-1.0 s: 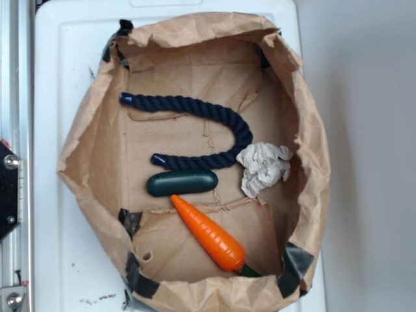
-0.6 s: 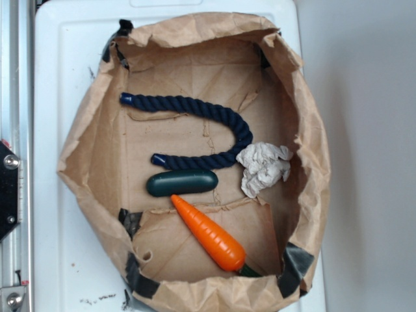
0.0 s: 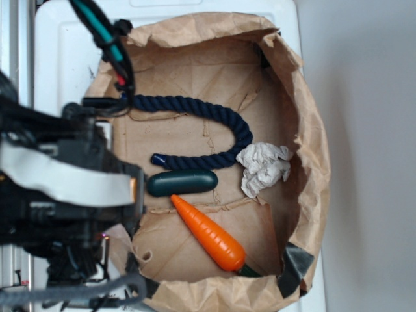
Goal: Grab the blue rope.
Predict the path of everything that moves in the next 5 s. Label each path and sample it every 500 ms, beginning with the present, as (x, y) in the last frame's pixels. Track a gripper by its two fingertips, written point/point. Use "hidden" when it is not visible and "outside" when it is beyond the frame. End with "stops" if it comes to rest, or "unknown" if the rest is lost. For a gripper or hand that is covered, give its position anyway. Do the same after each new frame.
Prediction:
black robot gripper: (106, 136)/(103, 220) (155, 114)/(134, 199) (178, 108)/(156, 192) (183, 99)/(160, 183) (198, 69)/(176, 150) (202, 56)/(180, 131) (205, 42)/(185, 112) (201, 52)/(180, 123) (190, 66)/(168, 140) (211, 78)/(186, 152) (216, 74)/(190, 142)

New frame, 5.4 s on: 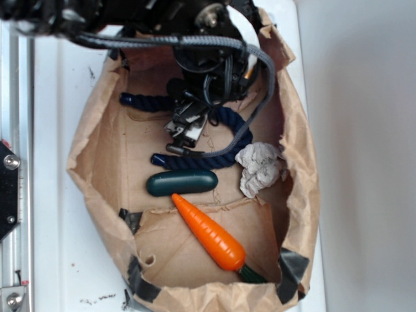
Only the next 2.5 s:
dark blue rope: (196, 130) (196, 130) (196, 130) (196, 130) (198, 131) (211, 132)
crumpled white paper: (263, 168) (263, 168) (263, 168) (263, 168) (263, 169) (272, 174)
black robot gripper: (220, 70)/(193, 135) (215, 72)/(191, 135) (209, 81)/(186, 140) (206, 85)/(186, 137) (205, 97)/(192, 126) (218, 97)/(211, 123)

